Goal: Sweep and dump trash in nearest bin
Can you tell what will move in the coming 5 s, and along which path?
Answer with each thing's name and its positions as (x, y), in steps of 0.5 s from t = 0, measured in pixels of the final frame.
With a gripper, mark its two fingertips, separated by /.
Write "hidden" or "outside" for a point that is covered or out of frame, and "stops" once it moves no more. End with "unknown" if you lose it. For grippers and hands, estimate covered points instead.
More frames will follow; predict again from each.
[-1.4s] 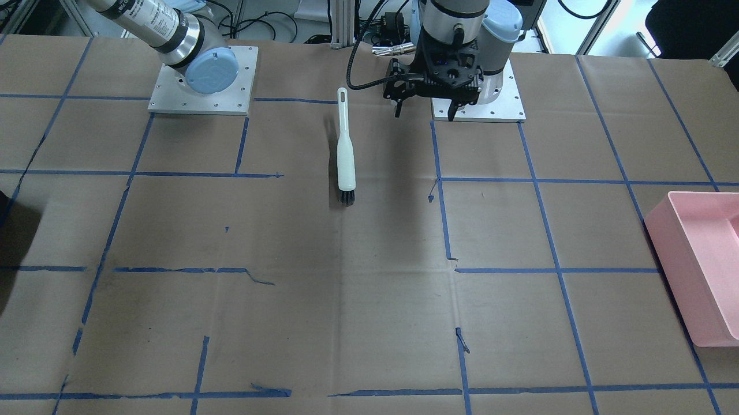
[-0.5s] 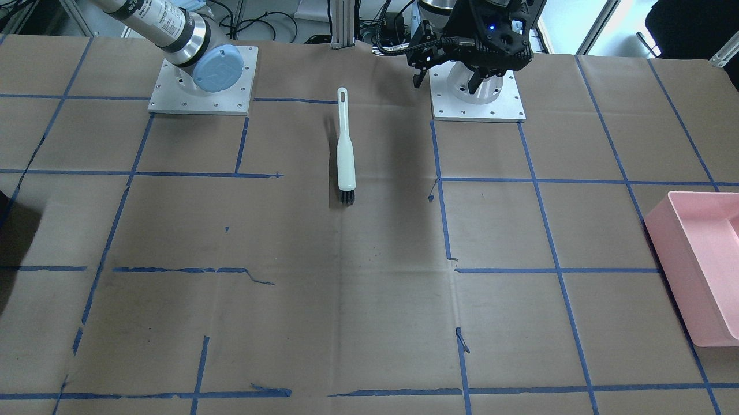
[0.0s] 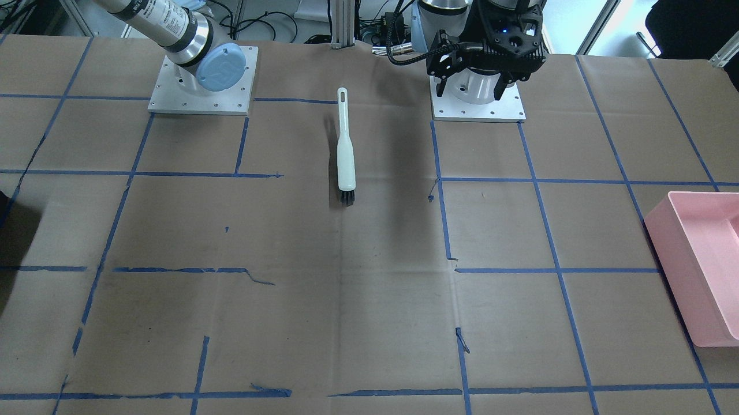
pale green dustpan: hidden hidden hidden hidden hidden hidden hidden hidden hidden (12, 212) (51, 240)
robot's left gripper: (493, 98)/(441, 95) (497, 100)/(443, 96) (503, 98)/(450, 96) (516, 95)/(463, 94) (524, 116)/(473, 113) (525, 127)/(475, 124) (534, 124)/(482, 122) (538, 125)/(485, 123) (540, 129)/(486, 127) (542, 134)/(488, 131) (540, 135)/(487, 133)

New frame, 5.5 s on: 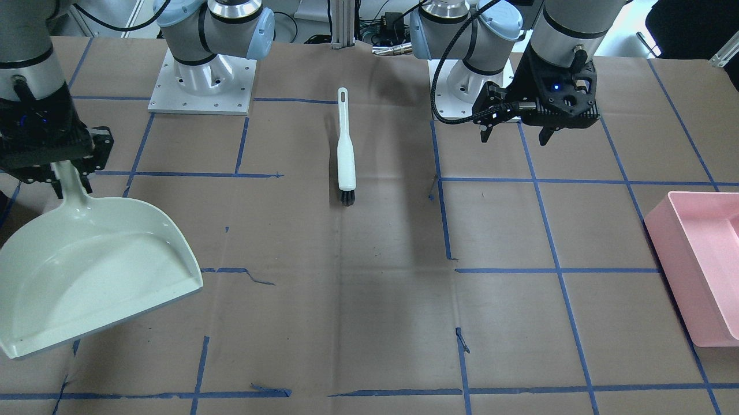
pale green dustpan: (92, 269) (175, 280) (259, 292) (301, 301) (333, 310) (338, 322) (338, 335) stops
robot's left gripper: (539, 141)/(486, 139) (535, 145)/(482, 140) (533, 145)/(479, 140) (531, 145)/(478, 140) (527, 145)/(474, 138) stops
robot's right gripper: (84, 191)/(60, 195) (182, 203)/(161, 207) (262, 214)/(243, 216) (326, 231)/(308, 232) (345, 241)/(330, 240) (347, 261)/(332, 260) (347, 270)/(332, 270) (348, 273)/(333, 272) (361, 273)/(319, 271) (354, 262)/(306, 261) (299, 231)/(247, 232)

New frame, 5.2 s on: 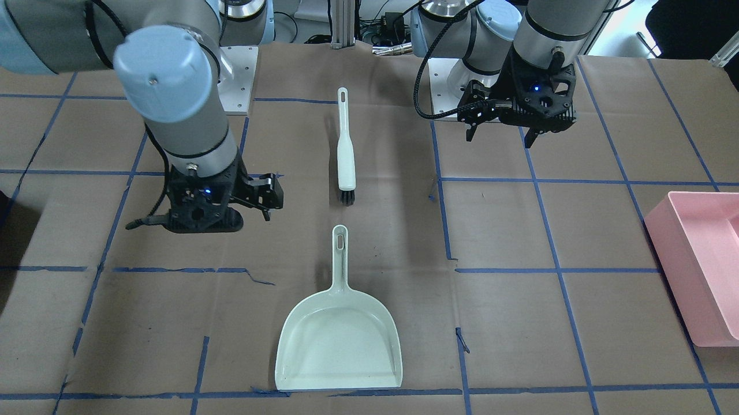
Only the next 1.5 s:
robot's right gripper: (267, 216)/(212, 217) (219, 170)/(161, 170) (199, 149)/(139, 148) (198, 147)/(138, 146)

